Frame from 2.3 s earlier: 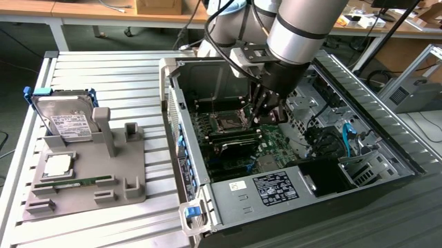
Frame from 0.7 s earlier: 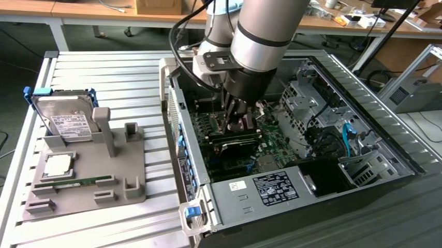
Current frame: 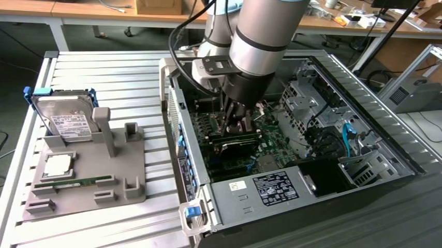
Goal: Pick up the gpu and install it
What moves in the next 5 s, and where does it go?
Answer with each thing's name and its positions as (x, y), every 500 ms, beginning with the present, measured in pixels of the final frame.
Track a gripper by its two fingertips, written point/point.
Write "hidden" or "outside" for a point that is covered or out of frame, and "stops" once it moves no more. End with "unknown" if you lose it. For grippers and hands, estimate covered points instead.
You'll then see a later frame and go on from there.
gripper: (225, 134)/(225, 134) (222, 134)/(223, 135) (213, 136)/(213, 136) (209, 137)/(209, 137) (207, 138)/(208, 138) (207, 138)/(208, 138) (208, 137)/(208, 137) (207, 137)/(207, 137) (201, 138)/(202, 138) (200, 138)/(200, 138) (196, 138)/(197, 139)

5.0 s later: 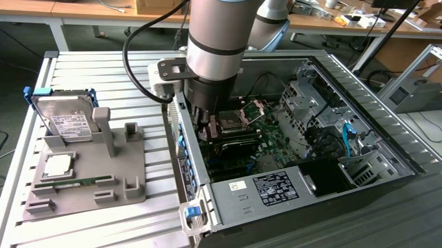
gripper: (196, 138)/(197, 139) (196, 138)/(196, 139) (196, 138)/(196, 139) (200, 138)/(200, 138) (205, 137)/(205, 137) (209, 137)/(209, 137) (214, 136)/(214, 136) (218, 136)/(218, 136) (219, 135)/(219, 136) (217, 136)/(218, 136) (207, 137)/(207, 137)

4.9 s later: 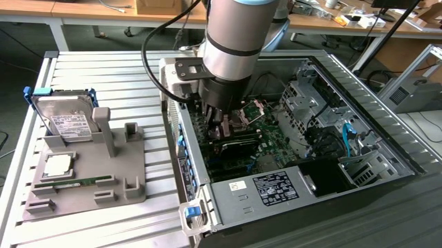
gripper: (209, 137)/(209, 137) (203, 138)/(203, 138) (201, 138)/(201, 138) (200, 138)/(200, 138) (198, 138)/(198, 138) (198, 138)/(198, 138) stops

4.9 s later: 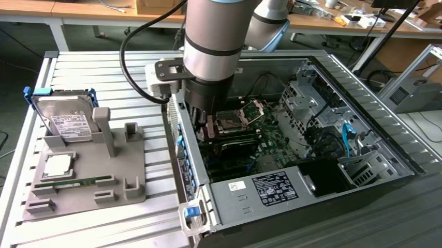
gripper: (194, 138)/(195, 139) (195, 138)/(195, 139) (199, 138)/(199, 138) (205, 137)/(205, 137) (214, 136)/(214, 136) (221, 135)/(221, 136) (226, 135)/(226, 135) (226, 136)/(226, 136) (226, 137)/(226, 137) stops

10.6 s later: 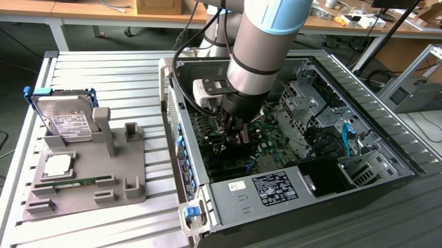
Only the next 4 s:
gripper: (225, 144)/(225, 144) (225, 145)/(225, 145) (225, 145)/(225, 145) (226, 142)/(226, 142) (227, 139)/(227, 139) (229, 134)/(229, 134) (232, 127)/(232, 127) (234, 120)/(234, 121) (235, 116)/(235, 116)

